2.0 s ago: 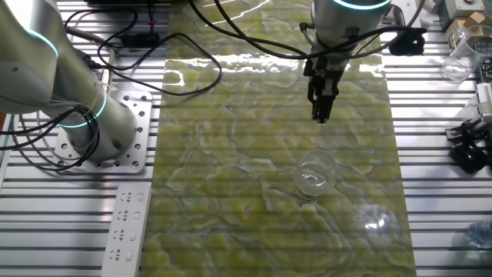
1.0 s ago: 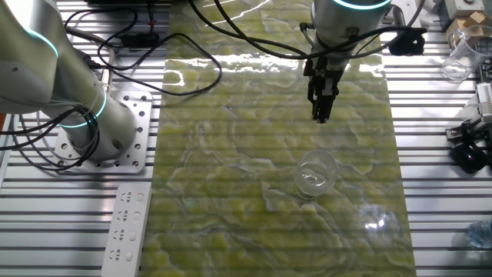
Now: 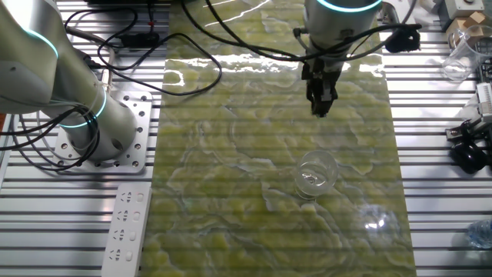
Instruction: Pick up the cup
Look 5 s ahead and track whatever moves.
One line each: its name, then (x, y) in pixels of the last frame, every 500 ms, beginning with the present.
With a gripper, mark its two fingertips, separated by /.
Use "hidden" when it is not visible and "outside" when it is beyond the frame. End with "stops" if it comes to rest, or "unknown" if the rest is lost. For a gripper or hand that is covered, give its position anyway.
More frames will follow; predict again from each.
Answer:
gripper: (310, 87)/(316, 113) (313, 99)/(314, 102) stops

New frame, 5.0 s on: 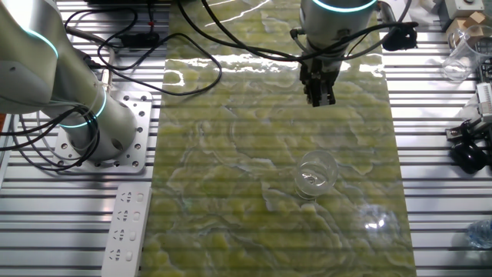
gripper: (312, 101)/(312, 101) (311, 101)/(311, 101) (309, 102)/(309, 102) (308, 102)/(308, 102) (307, 107)/(307, 107) (304, 113)/(304, 113) (297, 125)/(297, 125) stops

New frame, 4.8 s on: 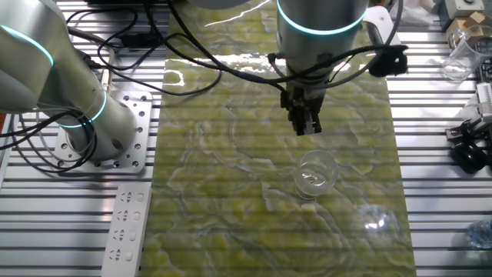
gripper: (298, 127)/(298, 127) (298, 127)/(298, 127) (298, 127)/(298, 127) (296, 122)/(299, 132) (294, 121)/(305, 145) (290, 131)/(314, 172) (295, 139)/(321, 179) (300, 143)/(326, 183) (307, 145)/(333, 186) (308, 144)/(334, 185) (306, 142)/(331, 182)

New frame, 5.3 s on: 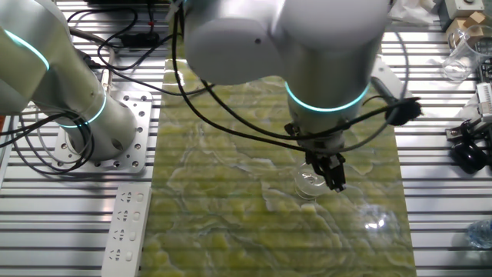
gripper: (305, 144)/(329, 183) (305, 148)/(329, 186) (304, 150)/(329, 189) (306, 153)/(330, 191) (308, 152)/(332, 192) (310, 152)/(333, 192) (309, 153)/(332, 192) (309, 153)/(332, 192) stops

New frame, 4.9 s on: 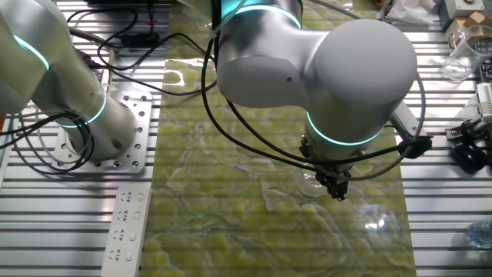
clear plastic cup: (317, 175) (320, 174) (324, 172) (325, 168) (322, 157) (323, 152) (323, 146) (323, 140) (319, 136) stops
gripper: (311, 155)/(330, 189) (314, 154)/(333, 189) (317, 151)/(337, 187) (319, 147)/(338, 184) (319, 135)/(335, 173) (319, 128)/(334, 165) (321, 123)/(335, 161) (321, 114)/(335, 153) (318, 110)/(331, 149) stops

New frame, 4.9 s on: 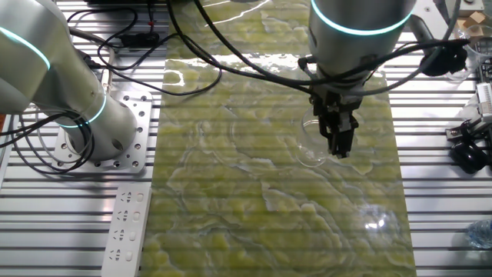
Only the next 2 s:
clear plastic cup: (321, 136) (323, 131) (325, 127) (323, 121) (321, 117)
gripper: (319, 109)/(333, 149) (321, 102)/(336, 144) (321, 100)/(337, 141) (321, 93)/(337, 135) (319, 88)/(336, 130)

